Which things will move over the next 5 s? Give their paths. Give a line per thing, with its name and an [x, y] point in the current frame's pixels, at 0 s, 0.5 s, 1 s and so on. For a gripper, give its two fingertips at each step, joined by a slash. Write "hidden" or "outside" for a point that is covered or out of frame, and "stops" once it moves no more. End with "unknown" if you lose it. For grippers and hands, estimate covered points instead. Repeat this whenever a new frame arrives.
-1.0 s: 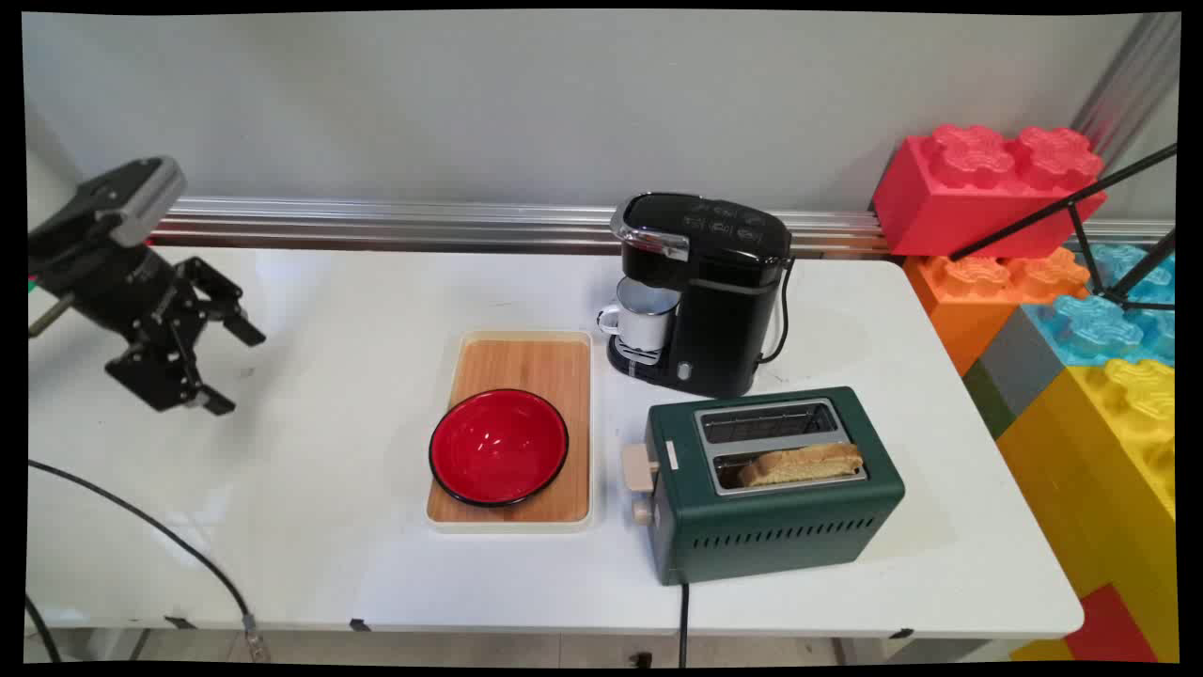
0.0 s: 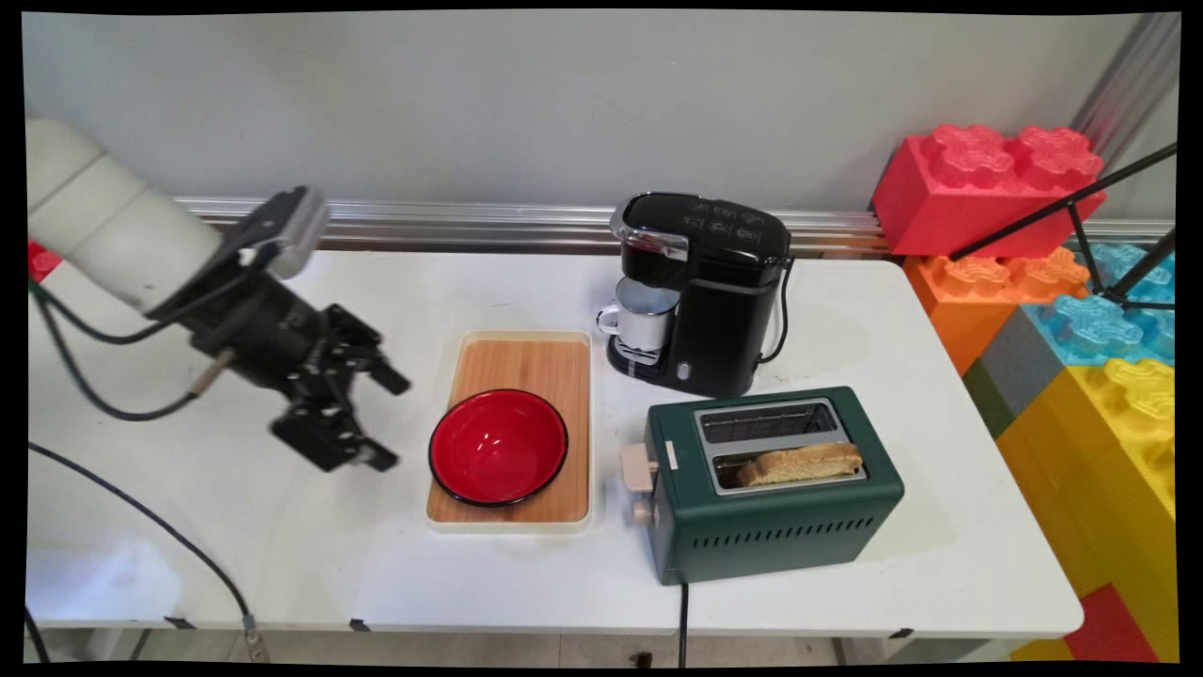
beige toaster lever: [635, 466] [635, 466] [635, 466] [635, 466] [635, 466] [635, 467] [636, 471] [637, 476] [635, 482] [633, 490] [633, 495]
black robot gripper: [404, 387]/[391, 464] [509, 387]/[505, 464] [556, 435]/[552, 453] [577, 444]/[573, 454] [595, 447]/[590, 457] [611, 450]/[606, 460] [623, 455]/[618, 465] [635, 460]/[630, 470] [640, 468]/[635, 477] [638, 477]/[632, 486] [641, 481]/[635, 491]

